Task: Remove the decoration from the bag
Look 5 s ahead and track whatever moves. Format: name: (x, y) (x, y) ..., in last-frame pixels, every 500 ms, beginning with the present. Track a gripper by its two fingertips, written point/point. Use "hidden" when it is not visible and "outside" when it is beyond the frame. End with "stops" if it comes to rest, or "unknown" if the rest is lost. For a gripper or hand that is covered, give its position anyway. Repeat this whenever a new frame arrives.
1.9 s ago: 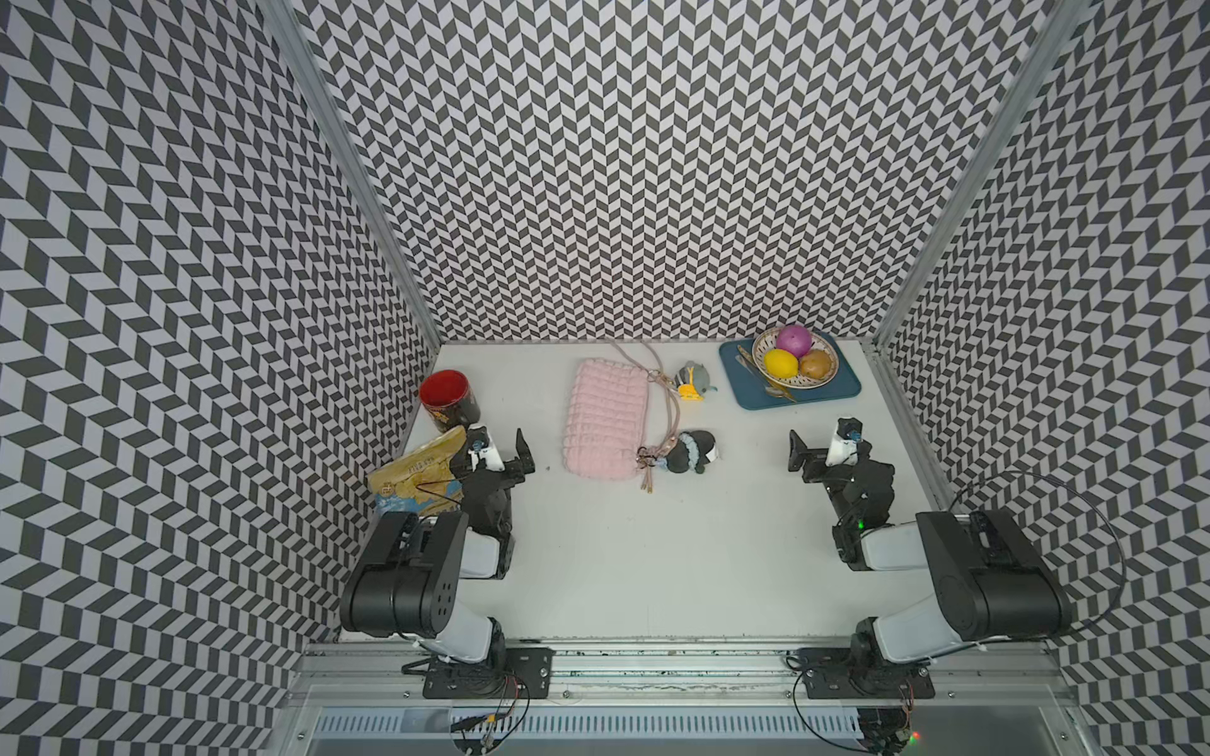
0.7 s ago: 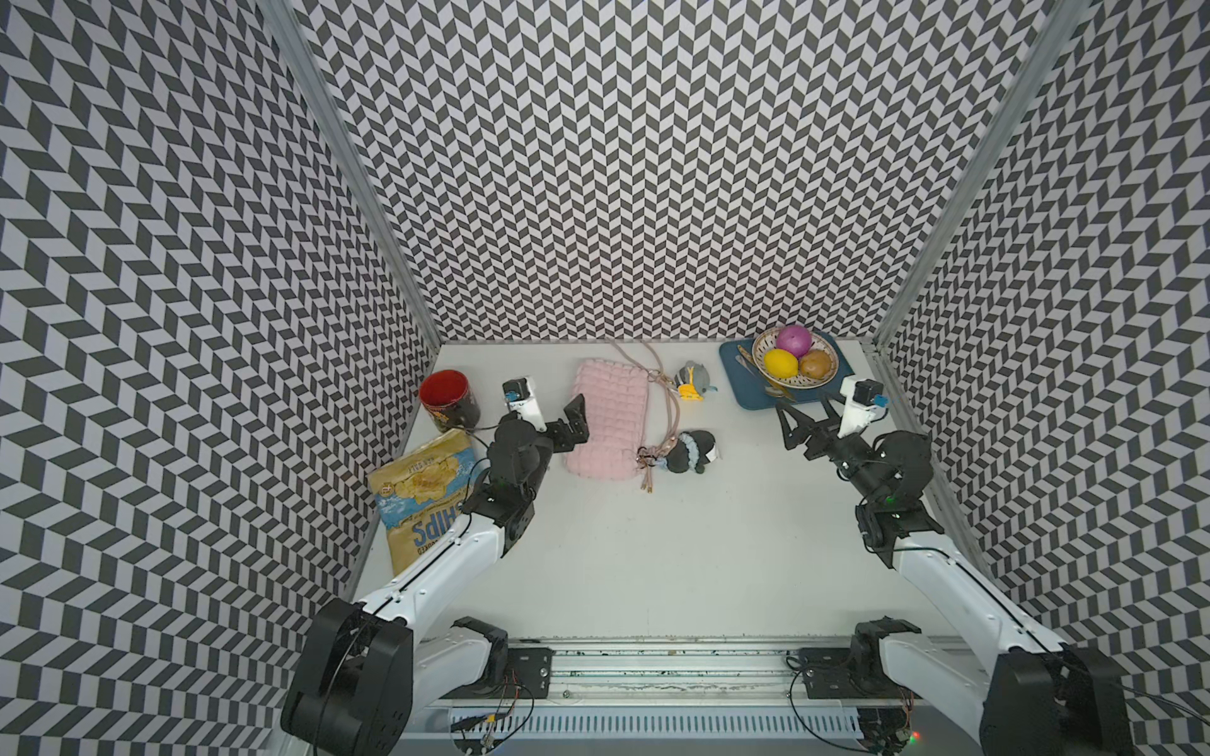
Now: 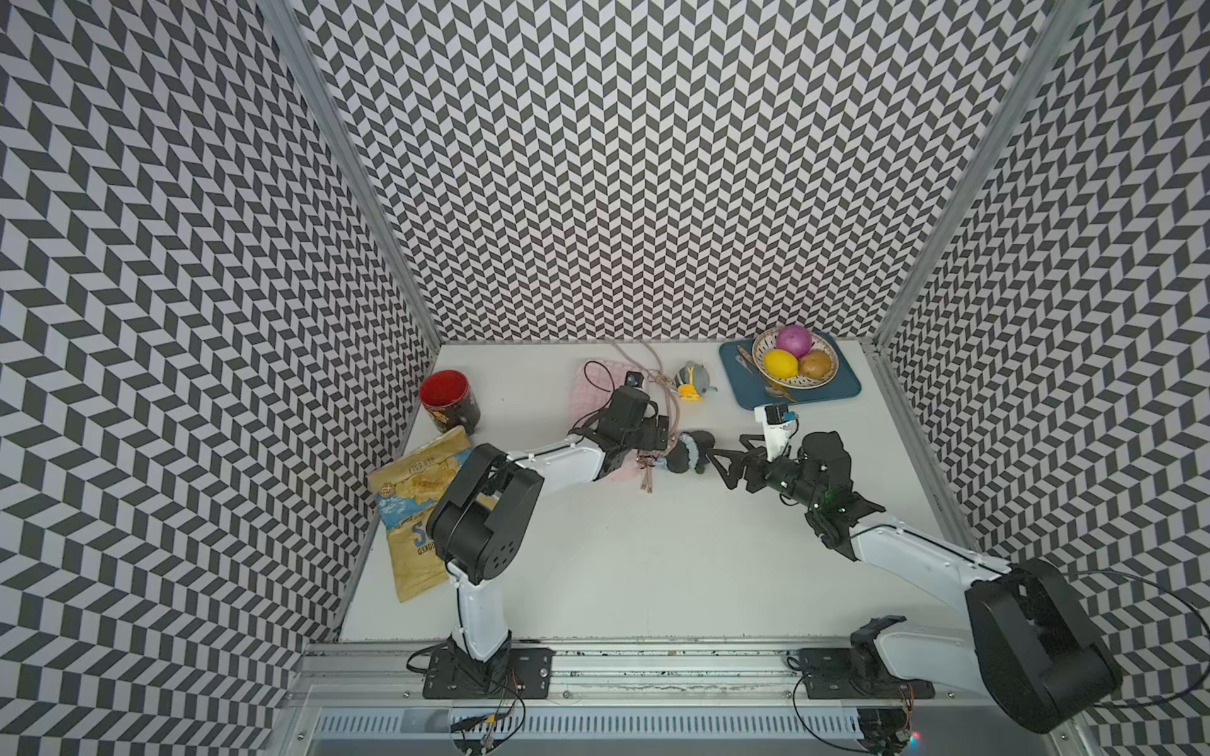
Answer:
pink quilted bag: (607, 418) (609, 418) (616, 416) (632, 412) (635, 418) (635, 418) (637, 426) (639, 440) (642, 450) (646, 455) (648, 459)
dark penguin plush charm: (692, 450) (692, 450) (690, 457) (681, 487) (669, 498) (668, 496) (673, 499) (682, 506) (690, 513) (695, 520) (699, 526)
grey and yellow plush charm: (694, 382) (694, 382) (697, 385) (700, 404) (703, 425) (700, 422) (702, 422) (706, 423) stops
robot's left gripper: (621, 416)/(662, 422) (626, 422)/(652, 428) (642, 419)/(643, 419) (655, 389)/(656, 389) (658, 393)/(659, 393) (660, 390)/(661, 389) (656, 396)/(657, 396) (639, 404)/(662, 408) (642, 429)/(660, 463) (675, 469)/(676, 490) (677, 486)/(677, 487)
robot's right gripper: (709, 451)/(739, 437) (708, 444)/(740, 430) (707, 450)/(735, 432) (693, 467)/(711, 432) (650, 497)/(665, 465) (645, 486)/(660, 464) (655, 475)/(660, 467) (663, 478)/(668, 471) (674, 485)/(678, 476) (677, 498)/(681, 488) (679, 504)/(687, 484)

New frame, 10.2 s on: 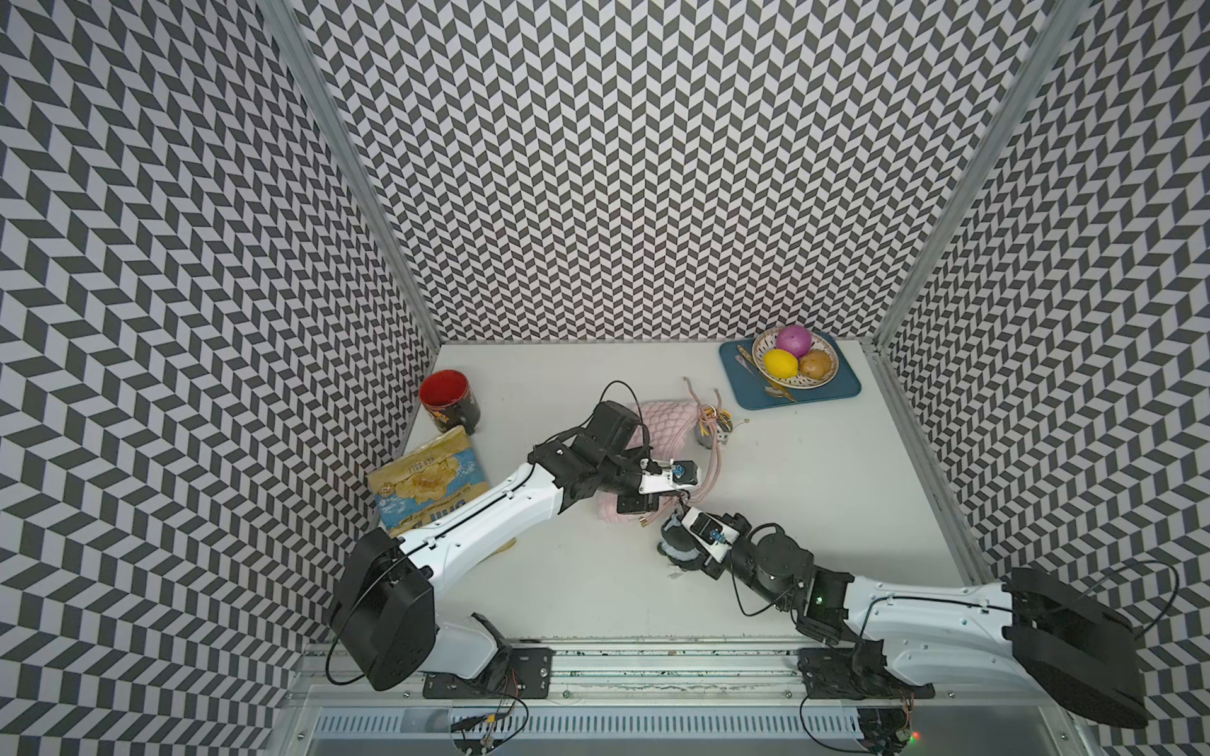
robot's right gripper: (677, 518)/(683, 511) (684, 521)/(692, 509) (682, 515)/(701, 500) (684, 518)/(701, 504) (691, 513)/(706, 499) (689, 509)/(702, 497) (687, 509)/(700, 498) stops

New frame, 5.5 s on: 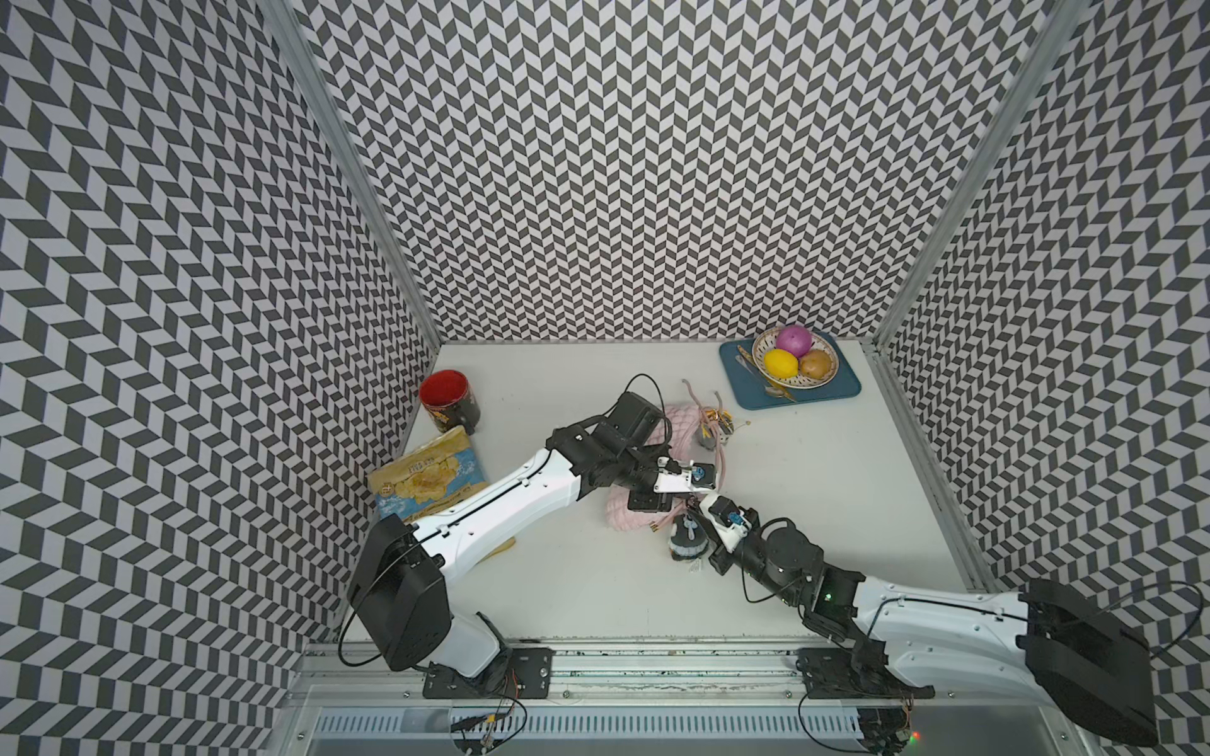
robot's right gripper: (688, 512)/(692, 507) (686, 515)/(689, 510) (684, 520)/(687, 515) (678, 524)/(681, 519) (706, 524)/(716, 512) (697, 526)/(710, 509) (694, 512)/(705, 500) stops

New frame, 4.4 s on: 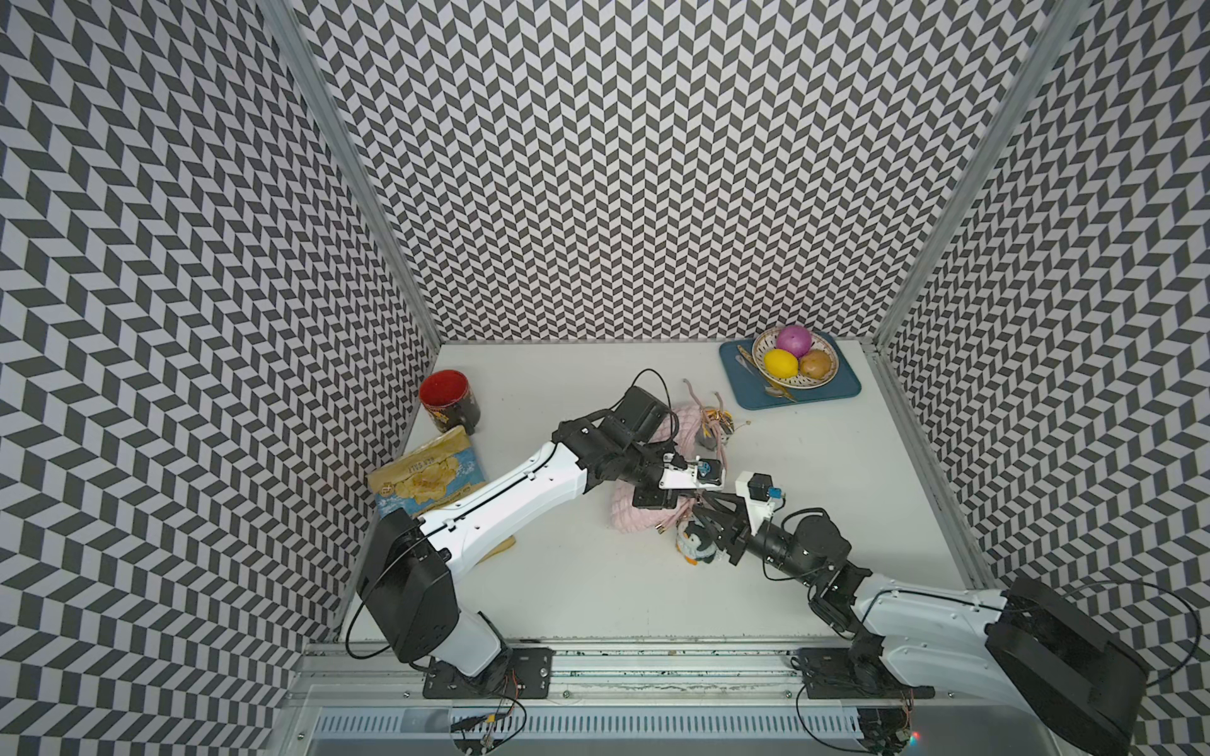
robot's right gripper: (694, 507)/(703, 495) (694, 507)/(703, 495) (696, 508)/(705, 496) (687, 531)/(697, 506) (683, 525)/(692, 500) (684, 516)/(693, 496) (688, 511)/(696, 494) (688, 511)/(695, 496) (689, 508)/(694, 497) (690, 506)/(696, 492) (692, 521)/(701, 505)

